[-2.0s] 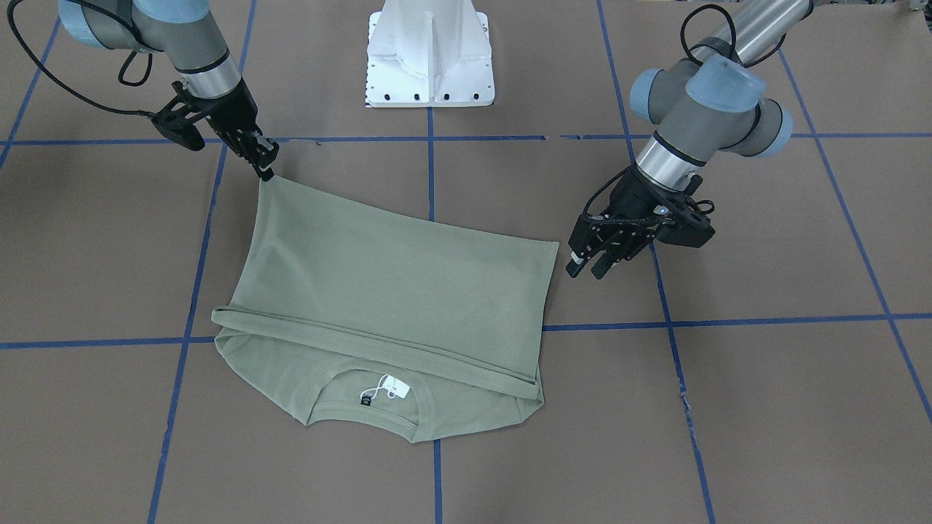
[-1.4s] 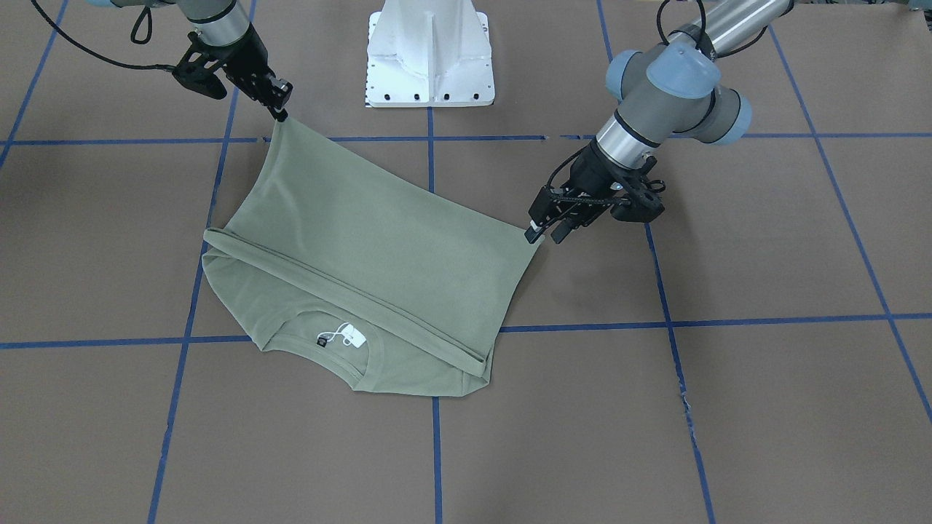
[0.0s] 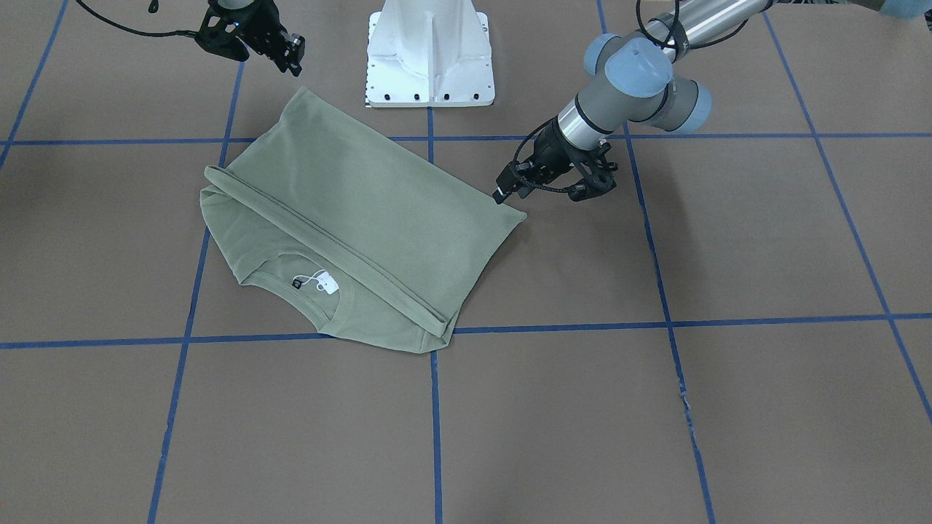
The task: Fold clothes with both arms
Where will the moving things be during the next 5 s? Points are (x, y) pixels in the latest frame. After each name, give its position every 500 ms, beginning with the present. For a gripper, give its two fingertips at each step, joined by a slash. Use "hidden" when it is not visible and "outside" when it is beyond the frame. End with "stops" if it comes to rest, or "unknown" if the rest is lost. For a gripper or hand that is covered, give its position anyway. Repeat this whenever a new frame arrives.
green T-shirt: (354, 227) (354, 227) (354, 227) (367, 238) (386, 255) (402, 272) (416, 292) (429, 312) (435, 322) stops
robot's left gripper: (517, 197)/(495, 201) (517, 199)/(494, 204) (519, 211)/(500, 216) (516, 224)/(514, 224) (543, 266)/(542, 266) (550, 365)/(549, 365) (555, 436)/(554, 437) (563, 453)/(556, 456) (578, 417)/(560, 422) (591, 336)/(573, 337) (602, 313)/(584, 313)
robot's right gripper: (297, 74)/(291, 72) (305, 83)/(272, 71) (297, 97)/(262, 84) (296, 98)/(262, 85) (297, 98)/(263, 85) (308, 100)/(274, 88) (322, 111)/(288, 100) (332, 135)/(300, 124) (354, 152)/(313, 145) (390, 154)/(342, 152) (398, 175)/(350, 178)

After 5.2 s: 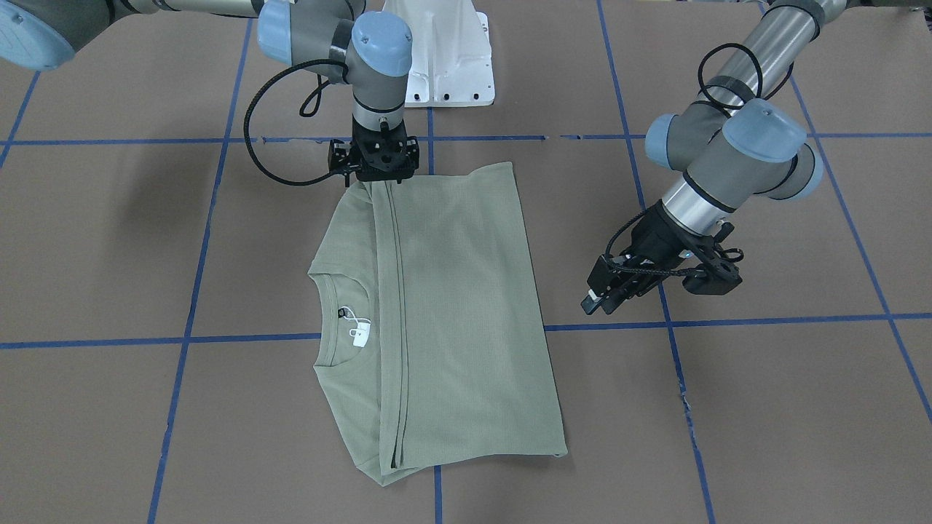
robot's left gripper: (603, 312)/(585, 312) (603, 312)/(585, 311) (602, 311)/(583, 311) (598, 305)/(580, 305) (596, 299)/(576, 298) (595, 296)/(575, 296) (595, 296)/(575, 295) (594, 294)/(574, 293) (588, 277)/(567, 277) stops
robot's right gripper: (397, 181)/(350, 184) (387, 186)/(340, 189) (327, 182)/(278, 185) (332, 182)/(282, 185) (378, 214)/(328, 219) (381, 234)/(332, 239) (336, 249)/(285, 256) (320, 244)/(267, 252) (364, 232)/(312, 227) (382, 222)/(343, 205) (371, 209)/(336, 190)

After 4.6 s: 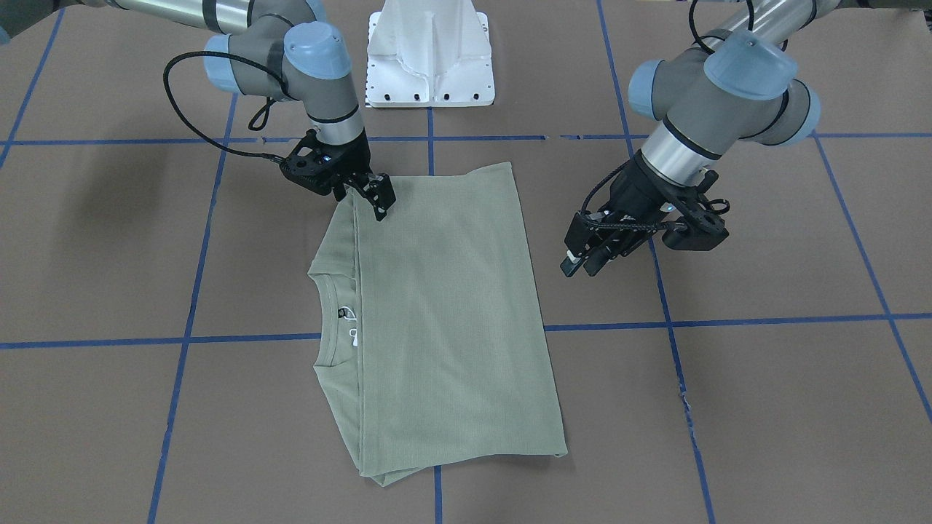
green T-shirt: (435, 322) (435, 322) (435, 322) (435, 321) (435, 319) (432, 314) (430, 309) (428, 306) (428, 303) (425, 288) (422, 273)
robot's left gripper: (587, 274)/(565, 274) (586, 273)/(564, 273) (586, 273)/(564, 273) (586, 273)/(563, 273) (581, 269)/(558, 269) (533, 224)/(508, 224) (514, 179)/(492, 182) (508, 161)/(487, 166) (500, 161)/(496, 162) (499, 147)/(498, 147) (488, 98)/(487, 98)
robot's right gripper: (381, 219)/(344, 201) (370, 207)/(336, 188) (367, 203)/(342, 187) (358, 195)/(356, 194) (357, 189)/(355, 188) (351, 175)/(349, 175) (351, 173)/(349, 172) (352, 171)/(350, 170) (352, 169)/(351, 169) (352, 163)/(350, 162) (341, 131)/(340, 131)

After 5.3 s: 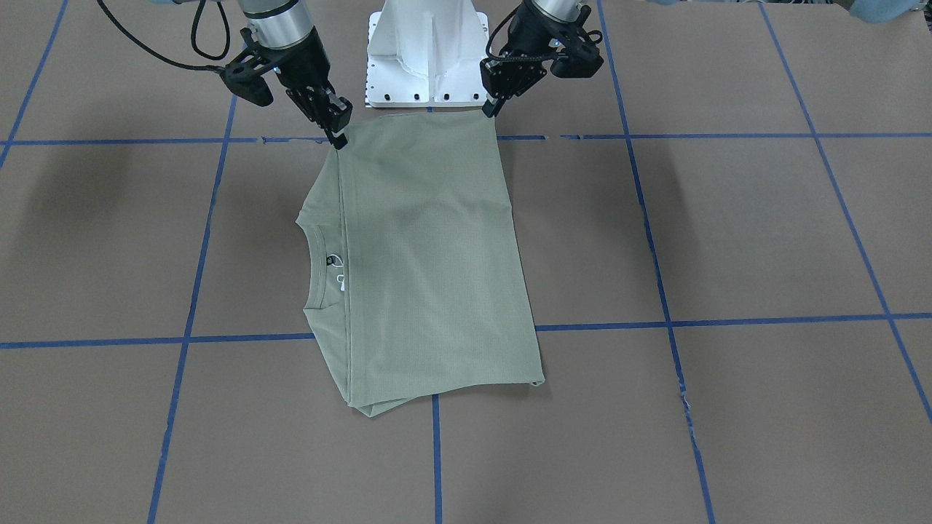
green T-shirt: (419, 262) (421, 284) (423, 306) (422, 317) (421, 322) stops
robot's left gripper: (488, 117)/(487, 117) (516, 199)/(515, 199) (533, 267)/(532, 267) (531, 299)/(530, 299) (545, 346)/(543, 346) (578, 371)/(563, 376) (599, 361)/(580, 364) (700, 342)/(677, 338) (876, 319)/(848, 311) outside outside
robot's right gripper: (342, 148)/(341, 147) (345, 214)/(343, 213) (344, 271)/(343, 270) (353, 308)/(351, 307) (347, 353)/(345, 352) (319, 393)/(291, 380) (264, 402)/(214, 384) (93, 387)/(36, 382) outside outside outside

